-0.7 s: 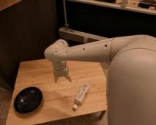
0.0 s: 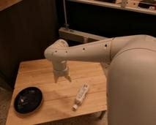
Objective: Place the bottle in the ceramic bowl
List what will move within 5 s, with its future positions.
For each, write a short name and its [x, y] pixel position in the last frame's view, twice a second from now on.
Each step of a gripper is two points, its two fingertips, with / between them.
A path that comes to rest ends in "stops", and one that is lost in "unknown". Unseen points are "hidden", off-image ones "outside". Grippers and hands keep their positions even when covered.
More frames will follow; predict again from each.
clear plastic bottle with white cap: [81, 96] [81, 96] [81, 96] [81, 96] [81, 96] [81, 96] [81, 96] [81, 96] [77, 92] [66, 85] [59, 83]
robot's right gripper: [55, 81]/[70, 80] [55, 81]/[70, 80] [55, 81]/[70, 80] [55, 82]/[70, 80] [65, 80]/[80, 81] [77, 82]/[90, 86] [79, 86]/[91, 92] [81, 89]/[87, 92] [81, 87]/[82, 87] [67, 77]/[68, 77] [57, 75]/[58, 75]

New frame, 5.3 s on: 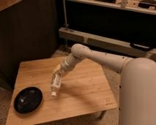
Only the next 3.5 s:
clear plastic bottle with white cap: [57, 83] [52, 85] [40, 98] [28, 103] [26, 104] [27, 103] [27, 101] [27, 101]
robot's right gripper: [57, 75]/[58, 75] [53, 78]/[54, 78] [39, 90]/[40, 90] [25, 97]/[26, 97] [18, 98]/[28, 98] [17, 96]/[32, 97] stops

